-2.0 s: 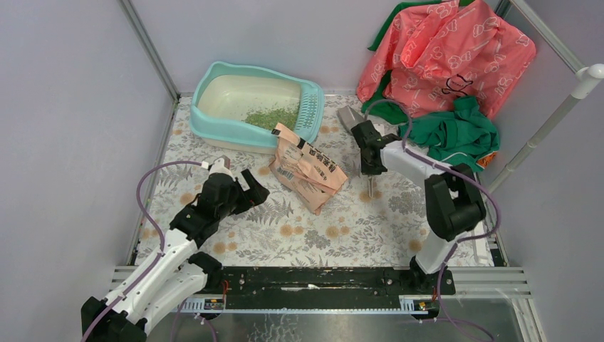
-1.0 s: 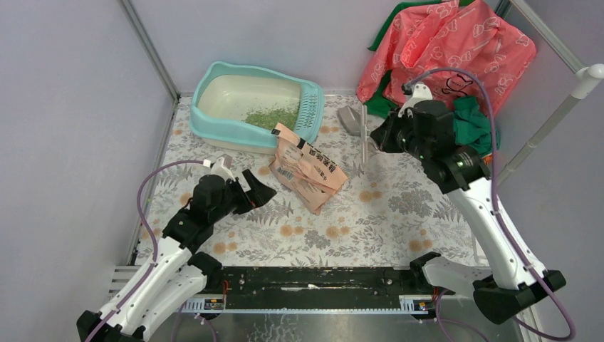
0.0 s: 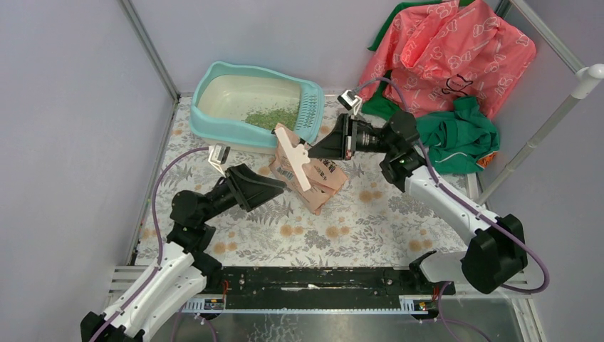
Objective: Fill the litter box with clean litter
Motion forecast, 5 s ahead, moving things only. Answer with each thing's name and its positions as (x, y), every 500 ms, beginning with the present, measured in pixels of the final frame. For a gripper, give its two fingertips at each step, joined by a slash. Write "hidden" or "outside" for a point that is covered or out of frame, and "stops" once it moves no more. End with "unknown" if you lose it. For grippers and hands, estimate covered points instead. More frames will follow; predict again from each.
white bag clip: (294, 158) (282, 180) (281, 183) (283, 182) (292, 186) (300, 191) (301, 193) (302, 193) (302, 192) (301, 191) (300, 188)
robot's left gripper: (286, 182)/(284, 186) (286, 181)/(283, 185) (286, 182)/(284, 183) (286, 182)/(286, 182) (294, 184)/(294, 184) (302, 188)/(302, 188) (301, 190)/(301, 190) (304, 190)/(304, 190) (304, 190)/(304, 190) (304, 192)/(303, 188) (298, 187)/(297, 183)
robot's right gripper: (306, 153)/(306, 153) (294, 174)/(294, 174) (292, 177)/(292, 177) (292, 178)/(292, 178) (311, 173)/(316, 172) (319, 186)/(322, 189) (318, 181)/(319, 185) (311, 188)/(313, 191) (308, 190)/(310, 193) (308, 192)/(308, 192) (307, 188)/(307, 188)

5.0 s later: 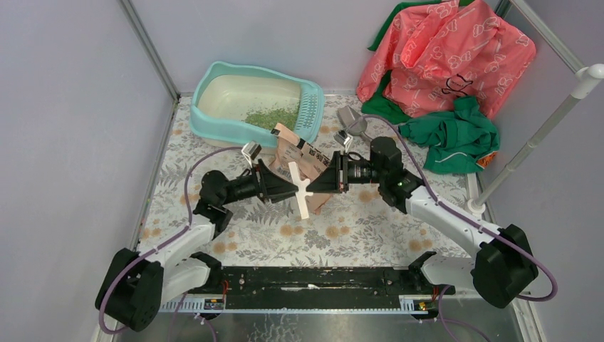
white bag clip: (300, 190) (303, 164) (308, 139) (306, 135) (302, 141) (301, 145) stops
robot's left gripper: (299, 188)/(298, 184) (286, 185)/(290, 181) (280, 195)/(287, 191) (280, 198)/(287, 194) (280, 198)/(287, 194) (280, 198)/(287, 194) (280, 198)/(287, 194) (280, 198)/(287, 194) (280, 198)/(287, 194) (277, 192)/(289, 186) (254, 182)/(272, 174)
robot's right gripper: (307, 189)/(307, 189) (313, 134)/(313, 134) (316, 128)/(316, 128) (309, 131)/(309, 131) (307, 136)/(307, 136) (305, 141)/(305, 141) (308, 141)/(308, 141) (310, 142)/(310, 142) (312, 149)/(319, 142) (312, 144)/(333, 127) (364, 141)/(394, 137)

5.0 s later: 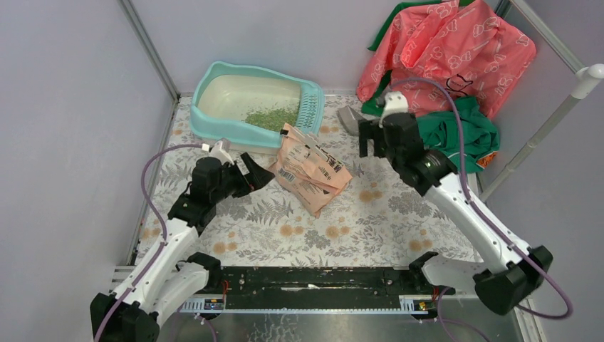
peach litter bag: (310, 170) (310, 170) (310, 170) (310, 170) (314, 173) (354, 177) (361, 168) (345, 153) (334, 142) (328, 130) (333, 121)
white bag clip: (306, 145) (306, 145) (306, 145) (306, 145) (316, 145) (354, 142) (367, 130) (357, 116) (344, 104) (335, 95) (336, 90)
robot's left gripper: (254, 181)/(273, 174) (241, 192)/(261, 183) (244, 193)/(263, 184) (245, 194)/(264, 185) (245, 192)/(263, 184) (247, 194)/(265, 185) (247, 193)/(265, 185) (247, 192)/(265, 184) (244, 186)/(263, 178) stops
robot's right gripper: (363, 140)/(393, 136) (375, 174)/(404, 174) (336, 165)/(357, 158) (327, 170)/(338, 166) (338, 175)/(338, 175) (380, 181)/(380, 181) (362, 165)/(362, 165) (350, 149)/(350, 149) (332, 128)/(332, 128) (329, 123)/(329, 123) (340, 115)/(340, 115)

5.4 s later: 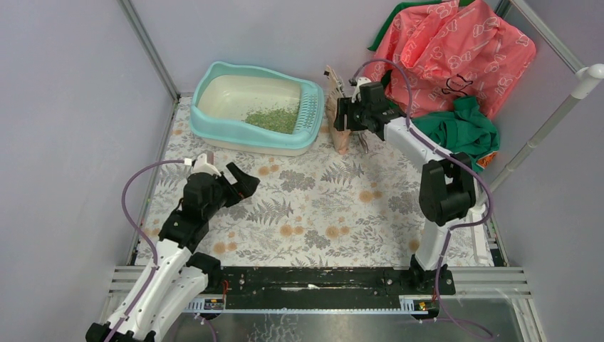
robot's left gripper: (237, 188)/(257, 179) (223, 185)/(244, 173) (224, 181)/(246, 171) (218, 178)/(242, 170) (203, 171)/(227, 162) (206, 170)/(230, 163) (206, 166)/(230, 160) (201, 171)/(225, 166) (210, 165)/(233, 162) stops
robot's right gripper: (335, 125)/(352, 124) (347, 144)/(370, 142) (374, 158)/(400, 158) (396, 175)/(423, 180) (404, 174)/(430, 183) (416, 168)/(441, 180) (414, 165)/(439, 176) (401, 163)/(426, 169) stops

